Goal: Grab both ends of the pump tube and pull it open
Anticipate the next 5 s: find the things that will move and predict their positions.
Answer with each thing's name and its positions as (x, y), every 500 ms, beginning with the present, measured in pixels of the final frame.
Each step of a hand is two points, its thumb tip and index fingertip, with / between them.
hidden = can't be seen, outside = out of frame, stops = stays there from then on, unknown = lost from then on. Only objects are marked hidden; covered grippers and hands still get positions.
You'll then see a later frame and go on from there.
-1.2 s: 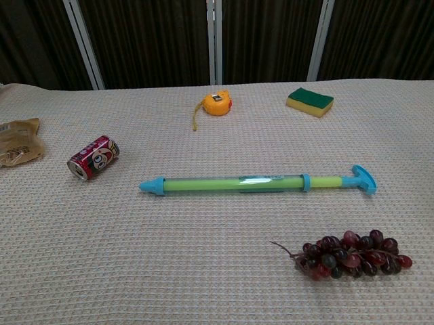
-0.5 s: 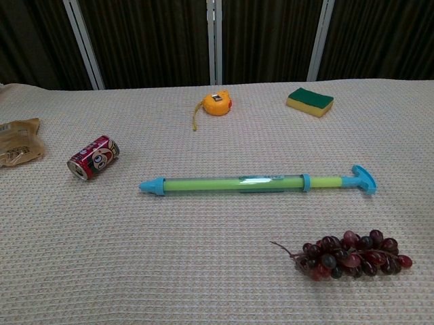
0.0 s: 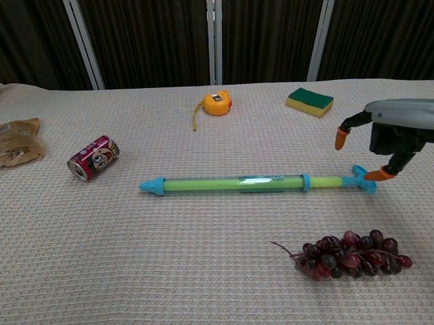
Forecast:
green and blue pump tube: (258, 183) (258, 183) (258, 183) (257, 185) (256, 188) (257, 189) (258, 186) (258, 185) (260, 183) (260, 179) (263, 167)
left robot hand: outside outside outside outside outside (29, 107)/(26, 65) (120, 196)/(143, 154) (160, 204)/(176, 171) (174, 204)/(184, 181) (172, 200)/(178, 182) (154, 194)/(159, 176)
right robot hand: (366, 177)/(338, 148) (345, 186)/(327, 168) (349, 188)/(335, 174) (351, 189)/(340, 176) (349, 190)/(342, 178) (352, 188)/(346, 177) (352, 185)/(347, 174) (353, 181)/(348, 170) (355, 178)/(350, 168) (359, 172)/(355, 161) (383, 155)/(380, 144)

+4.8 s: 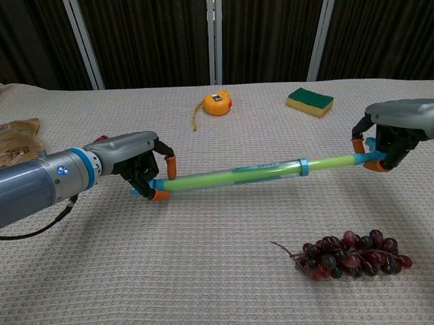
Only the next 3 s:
green and blue pump tube: (258, 173) (270, 158) (271, 153) (273, 152) (277, 171) (282, 190) (285, 201)
left robot hand: (168, 196)/(172, 178) (133, 190)/(139, 174) (116, 192)/(122, 176) (108, 193)/(114, 177) (70, 140)/(70, 116) (32, 88)/(26, 54) (9, 56)/(0, 17)
right robot hand: (364, 165)/(361, 154) (412, 140)/(410, 129) (433, 127)/(432, 115) (433, 123)/(433, 110) outside outside outside

